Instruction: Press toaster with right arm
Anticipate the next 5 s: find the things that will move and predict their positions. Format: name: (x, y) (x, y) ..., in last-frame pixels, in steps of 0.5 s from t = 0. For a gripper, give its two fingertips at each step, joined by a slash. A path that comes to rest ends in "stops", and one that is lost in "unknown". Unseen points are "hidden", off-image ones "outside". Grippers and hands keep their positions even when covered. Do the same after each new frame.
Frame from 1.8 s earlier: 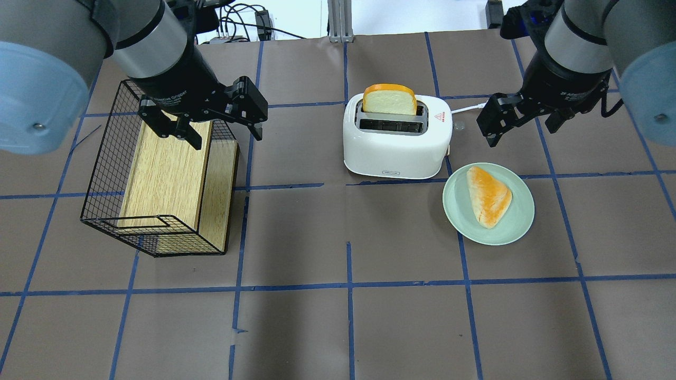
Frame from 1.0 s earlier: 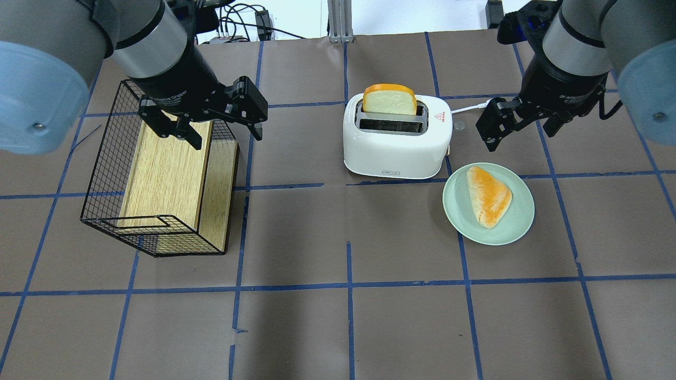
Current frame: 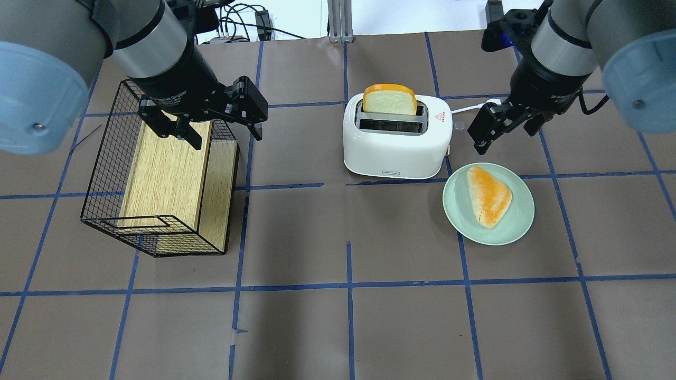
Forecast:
right gripper: (481, 153)/(530, 134) (484, 138)/(490, 140) (485, 136)/(491, 138) (485, 138)/(491, 140) (485, 139)/(492, 142) (485, 133)/(492, 136) (479, 110)/(488, 113) (469, 113)/(480, 116) (461, 127)/(470, 130) (458, 133)/(467, 134) (456, 137)/(465, 138)

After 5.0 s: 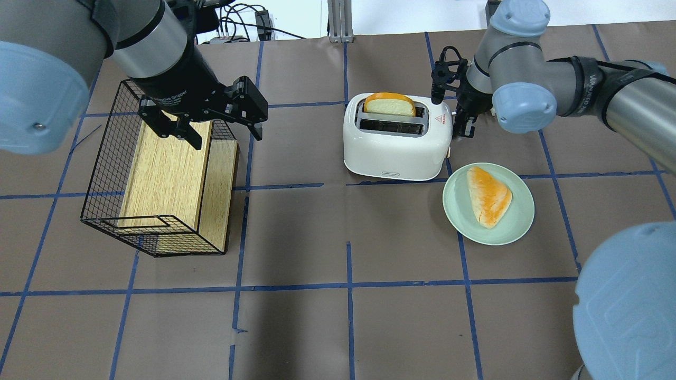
right gripper: (456, 137)/(465, 138) (455, 138)/(463, 140) (454, 140)/(462, 141) (453, 141)/(462, 142) (452, 143)/(461, 143) (452, 144)/(461, 144) (452, 144)/(461, 145) (454, 141)/(462, 141) (459, 131)/(467, 133) (470, 123)/(479, 127) (489, 144)/(541, 131)

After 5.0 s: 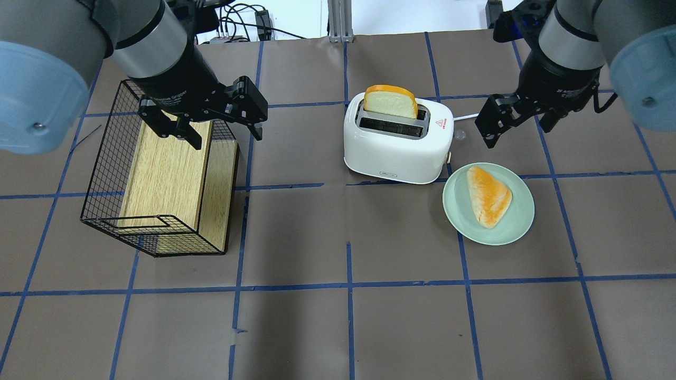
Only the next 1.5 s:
right gripper: (490, 146)/(546, 131) (489, 150)/(550, 138) (473, 139)/(532, 131) (464, 132)/(522, 127)

